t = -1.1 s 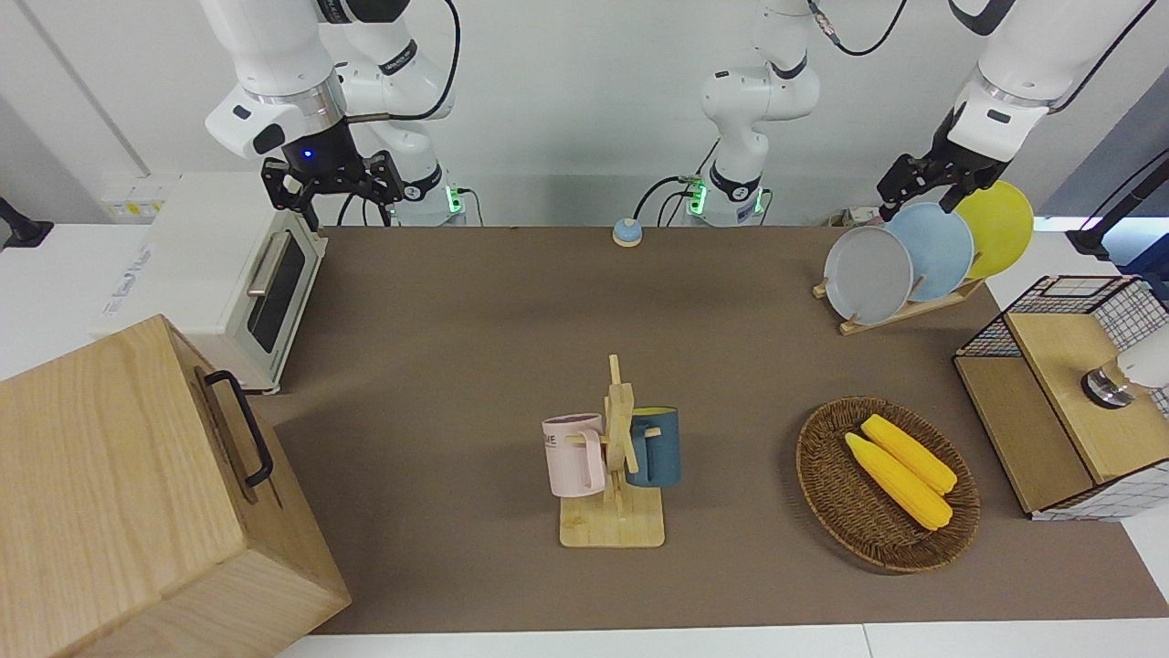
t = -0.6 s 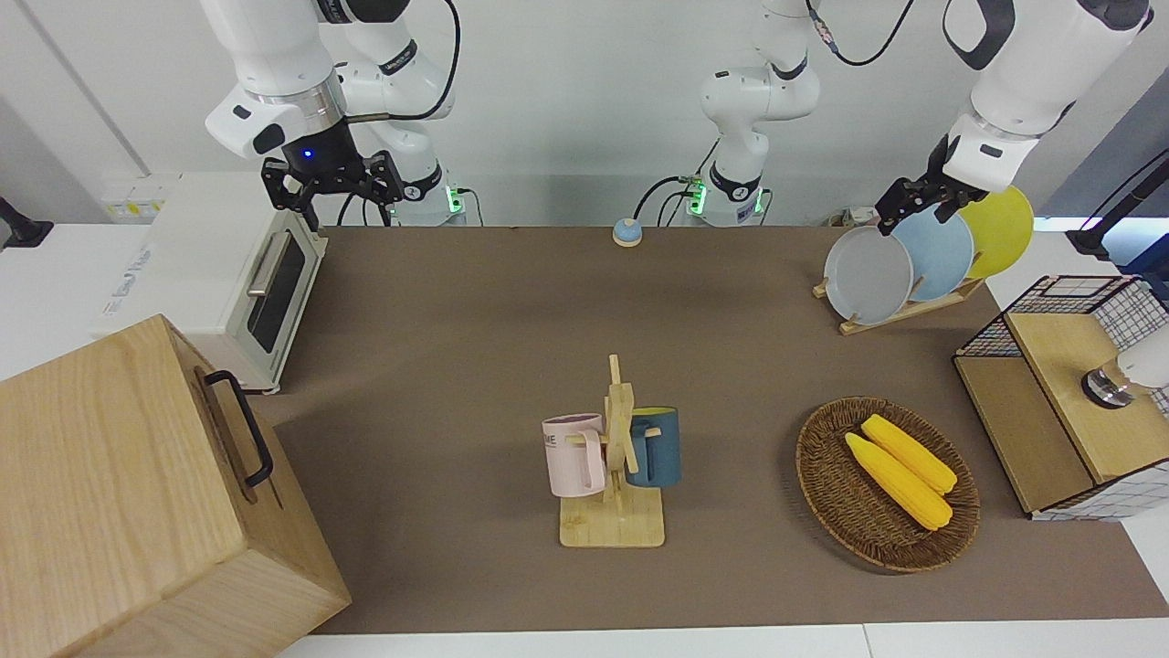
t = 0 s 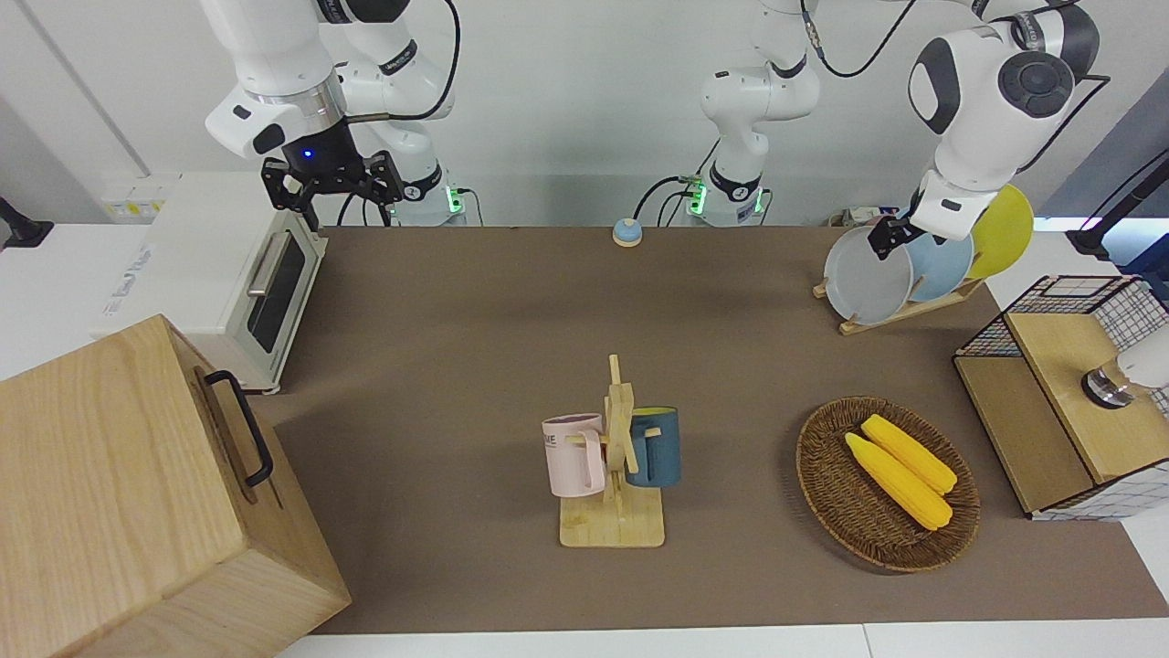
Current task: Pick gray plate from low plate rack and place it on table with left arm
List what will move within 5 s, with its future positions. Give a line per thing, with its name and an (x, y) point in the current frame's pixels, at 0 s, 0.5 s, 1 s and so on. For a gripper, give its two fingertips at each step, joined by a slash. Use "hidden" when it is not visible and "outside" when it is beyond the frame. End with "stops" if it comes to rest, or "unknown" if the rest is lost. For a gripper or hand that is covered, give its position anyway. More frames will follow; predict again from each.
gray plate: (868, 274) (868, 274) (868, 274) (868, 274) (868, 274) (869, 274) (885, 263) (865, 262) (815, 281) (785, 302) (765, 303)
robot's left gripper: (883, 254)/(935, 240) (879, 251)/(931, 236) (877, 250)/(924, 237) (886, 250)/(916, 241) (892, 250)/(906, 246) (896, 249)/(901, 247) (914, 237)/(920, 235) (904, 229)/(909, 227) (846, 255)/(851, 254) (815, 281)/(820, 280) (792, 279)/(796, 278)

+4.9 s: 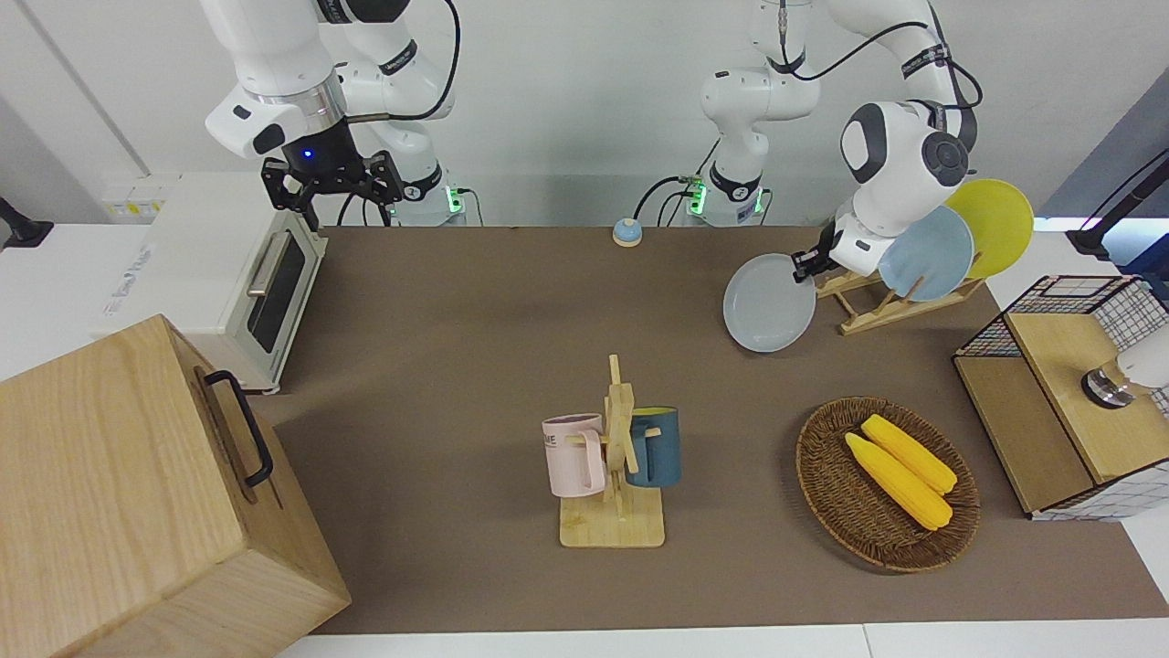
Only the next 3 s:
robot's left gripper: (799, 278)/(803, 277) (787, 280)/(791, 279) (773, 282)/(797, 276) (782, 285)/(821, 276) (822, 269)/(867, 259) (859, 216)/(909, 206) (860, 204)/(912, 198)

